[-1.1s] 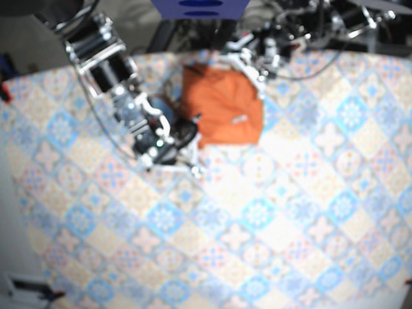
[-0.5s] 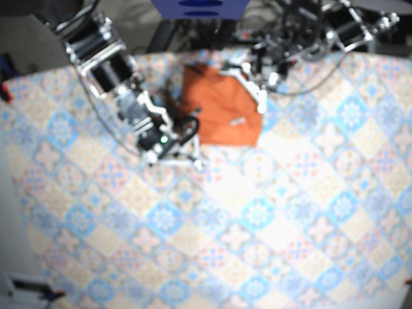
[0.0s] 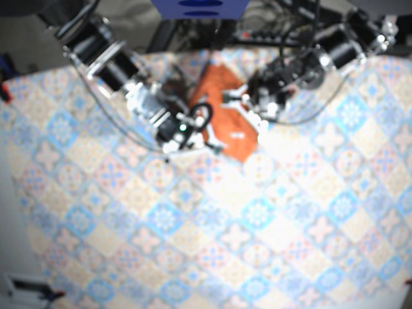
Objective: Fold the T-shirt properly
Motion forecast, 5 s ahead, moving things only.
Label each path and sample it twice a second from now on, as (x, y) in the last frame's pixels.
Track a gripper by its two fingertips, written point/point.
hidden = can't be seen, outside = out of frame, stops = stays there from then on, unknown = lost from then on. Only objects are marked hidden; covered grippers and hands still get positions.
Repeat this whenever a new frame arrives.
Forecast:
robot's left gripper: (263, 111)/(264, 104) (271, 140)/(270, 134) (263, 147)/(262, 141) (262, 149)/(260, 143) (262, 156)/(260, 150) (266, 155)/(264, 149) (280, 177)/(277, 172) (350, 155)/(346, 150) (362, 40)/(357, 36) outside outside
robot's right gripper: (190, 119)/(190, 119) (185, 109)/(185, 110) (186, 93)/(186, 94) (187, 92)/(186, 93) (191, 89)/(191, 90) (175, 106)/(175, 107) (149, 120)/(148, 121) (75, 99)/(74, 99) (20, 41)/(20, 42) outside outside

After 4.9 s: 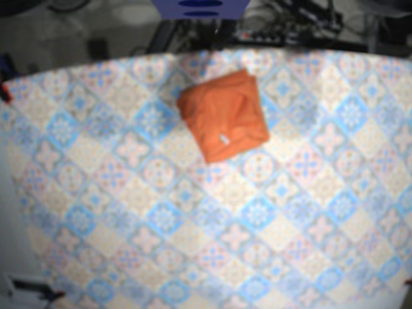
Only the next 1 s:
robot's left gripper: outside (304, 29)/(299, 28) (246, 46)/(241, 46)
robot's right gripper: outside outside (172, 22)/(171, 22)

